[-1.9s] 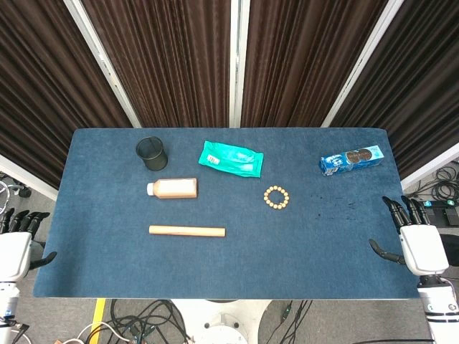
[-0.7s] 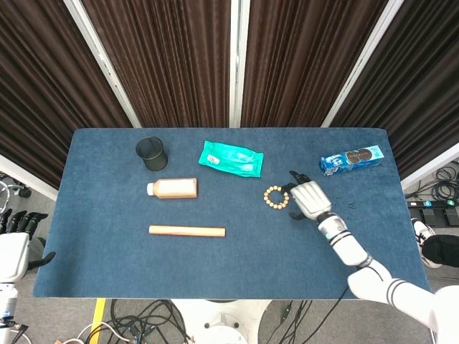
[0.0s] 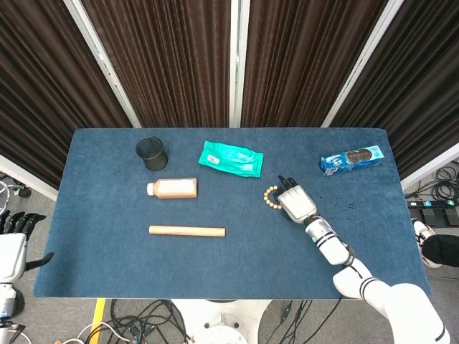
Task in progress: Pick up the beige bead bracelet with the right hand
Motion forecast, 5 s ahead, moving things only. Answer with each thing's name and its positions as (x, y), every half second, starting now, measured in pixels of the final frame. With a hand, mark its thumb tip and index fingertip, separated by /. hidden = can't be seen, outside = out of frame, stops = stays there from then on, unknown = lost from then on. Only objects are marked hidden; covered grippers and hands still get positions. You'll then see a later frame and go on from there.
beige bead bracelet: (276, 197) (277, 199) (277, 198) (290, 197) (283, 196) (277, 212) (274, 214) (279, 210) stops
left robot hand: (53, 254)/(46, 216) (52, 255)/(46, 221) (56, 255)/(49, 221) (61, 253)/(57, 219) (62, 254)/(58, 220) (63, 255)/(58, 222) (65, 256)/(60, 222) (67, 256)/(63, 223) stops
right robot hand: (281, 210)/(275, 194) (279, 208)/(275, 197) (285, 204)/(282, 193) (298, 192)/(290, 196) (313, 187)/(283, 192) (301, 194)/(279, 205) (300, 193)/(270, 210) (288, 198)/(271, 209) (282, 201)/(272, 209) (285, 202)/(273, 208) (288, 203)/(275, 207)

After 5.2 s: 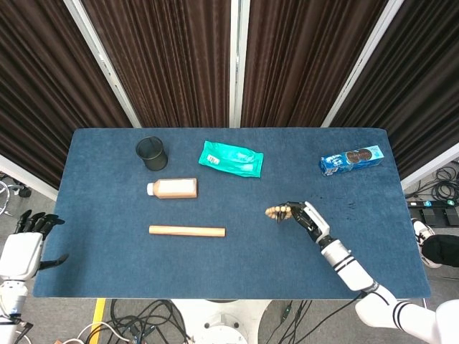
beige bead bracelet: (279, 212) (278, 210) (280, 213) (285, 217) (287, 214) (290, 212) (288, 211) (285, 210) (284, 210) (288, 204) (272, 216)
right robot hand: (288, 203)/(277, 207) (285, 201)/(275, 207) (295, 198)/(276, 209) (310, 193)/(283, 211) (296, 203)/(283, 211) (296, 202)/(285, 209) (292, 202)/(283, 207) (291, 201)/(280, 207) (290, 201)/(279, 206) (295, 198)/(283, 202) (286, 219)/(284, 188)

